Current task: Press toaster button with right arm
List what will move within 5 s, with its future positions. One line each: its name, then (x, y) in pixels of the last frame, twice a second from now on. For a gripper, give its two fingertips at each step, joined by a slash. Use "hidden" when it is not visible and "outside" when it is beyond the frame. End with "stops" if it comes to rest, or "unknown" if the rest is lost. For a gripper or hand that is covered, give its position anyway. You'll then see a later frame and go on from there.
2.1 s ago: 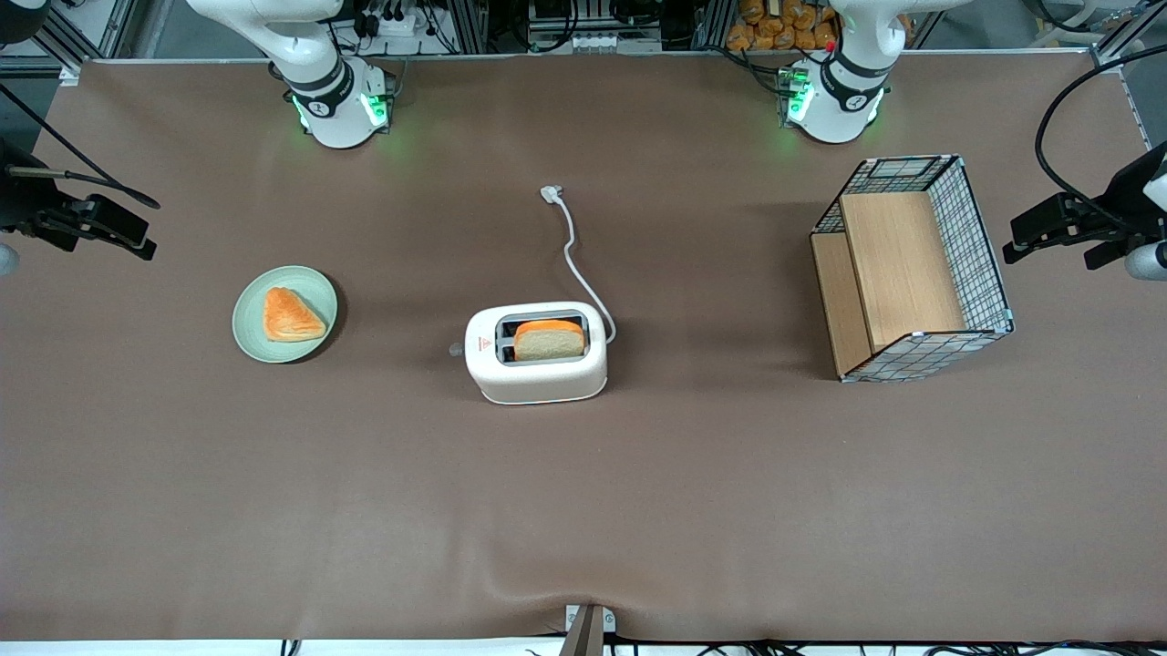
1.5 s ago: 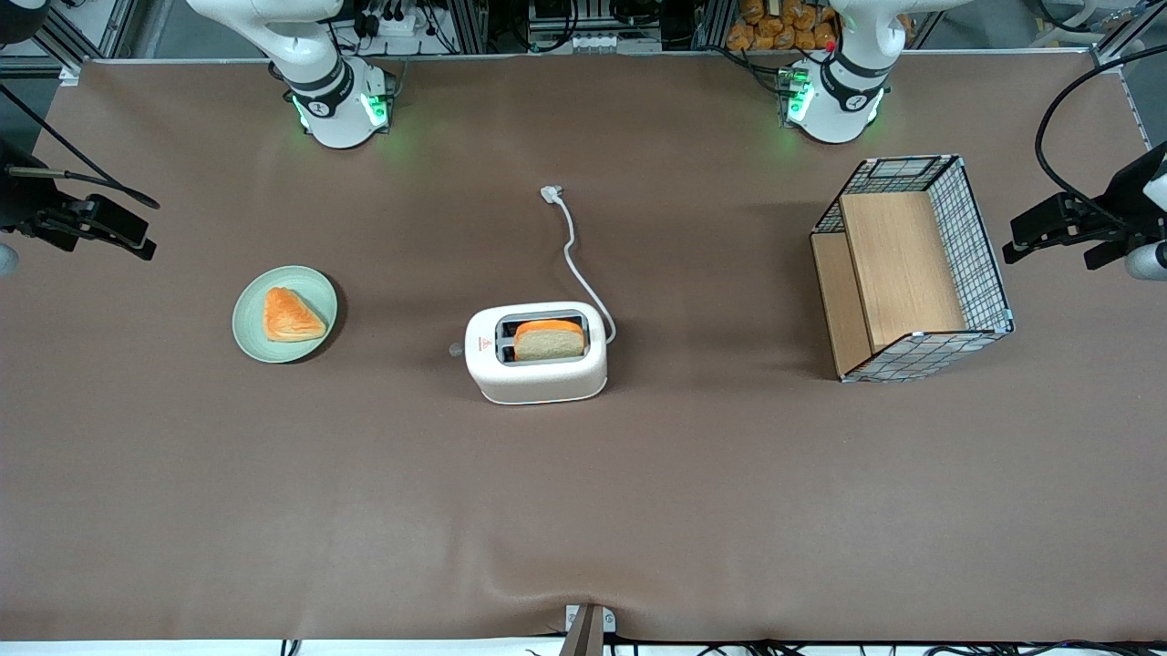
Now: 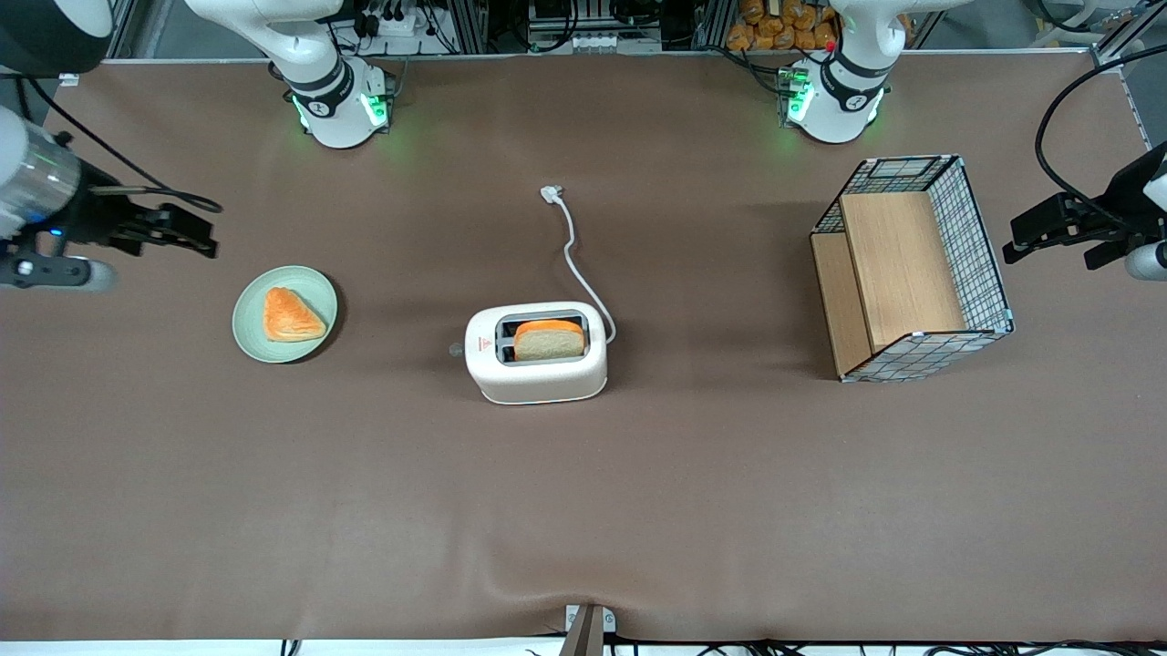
gripper: (144, 249)/(212, 251) (219, 273)/(277, 269) (299, 299)/(324, 297) (380, 318)/(381, 318) (410, 337)/(410, 337) (430, 342)/(430, 342) (444, 343)/(444, 343) (453, 346)/(453, 346) (454, 350)/(454, 350) (456, 356)/(456, 356) (459, 360)/(459, 360)

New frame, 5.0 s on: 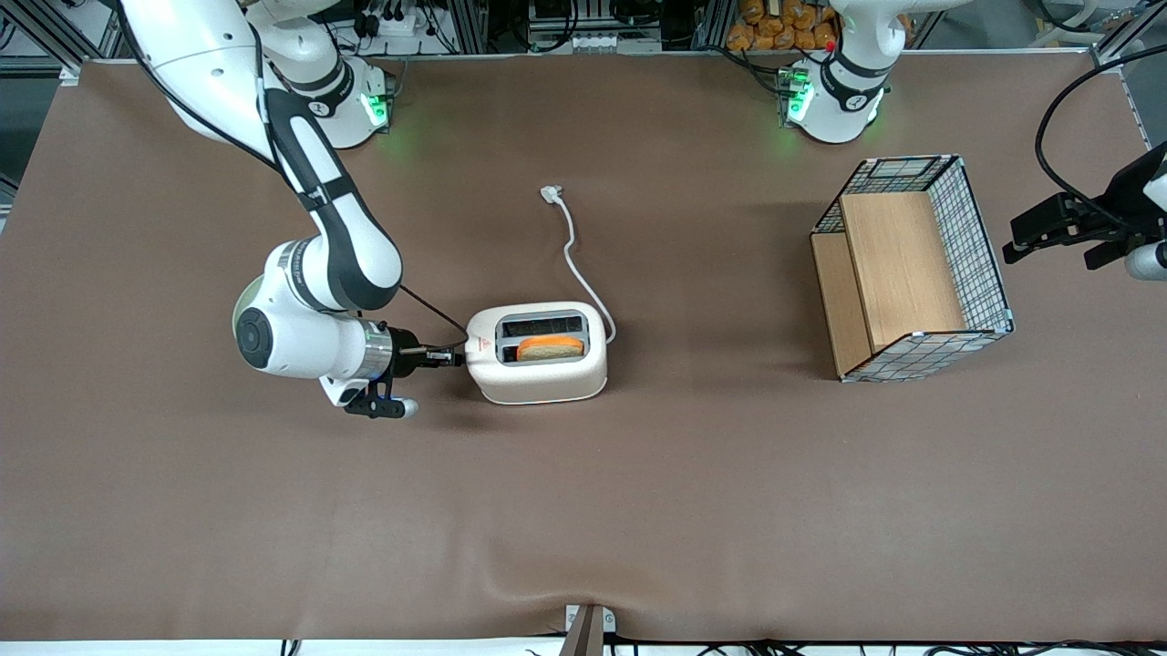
gripper: (458, 360)/(459, 360) (459, 361)/(460, 361) (460, 362)/(460, 362) (460, 362)/(460, 362) (460, 362)/(460, 362) (460, 362)/(460, 362) (457, 362)/(457, 362) (437, 365)/(442, 365) (390, 384)/(426, 381) (313, 404)/(360, 392) (240, 396)/(291, 374)

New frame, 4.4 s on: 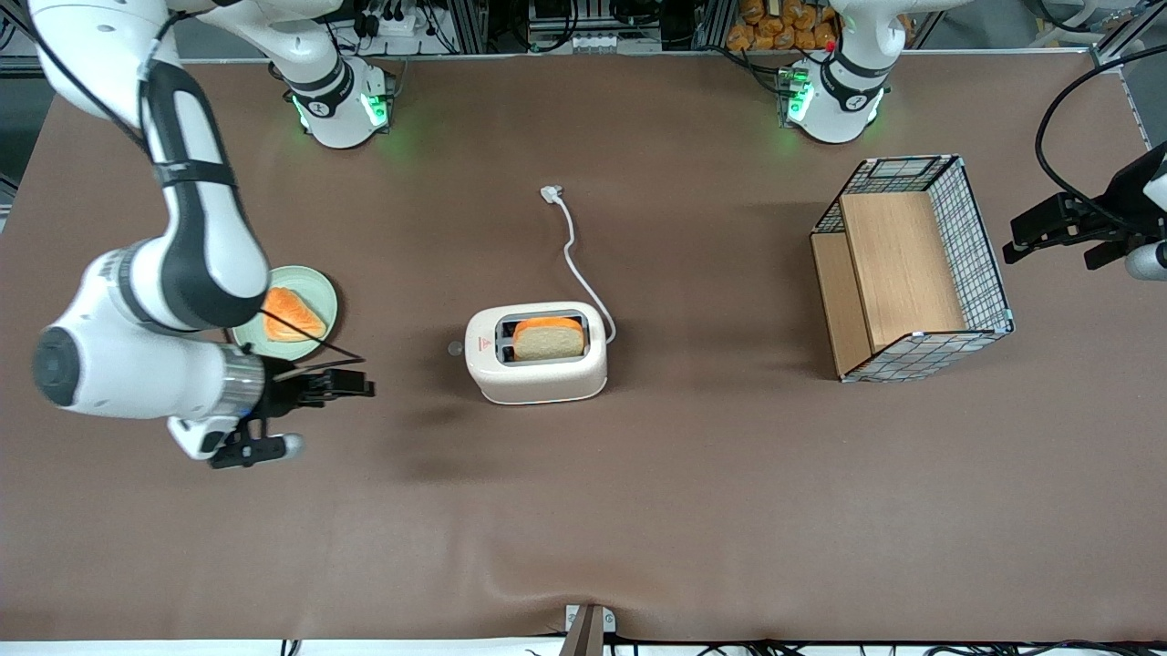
gripper: (325, 401)/(372, 390) (249, 405)/(299, 385) (148, 321)/(214, 302) (85, 236)/(160, 237) (97, 208)/(169, 211) (92, 216)/(165, 219) (79, 219)/(154, 223) stops

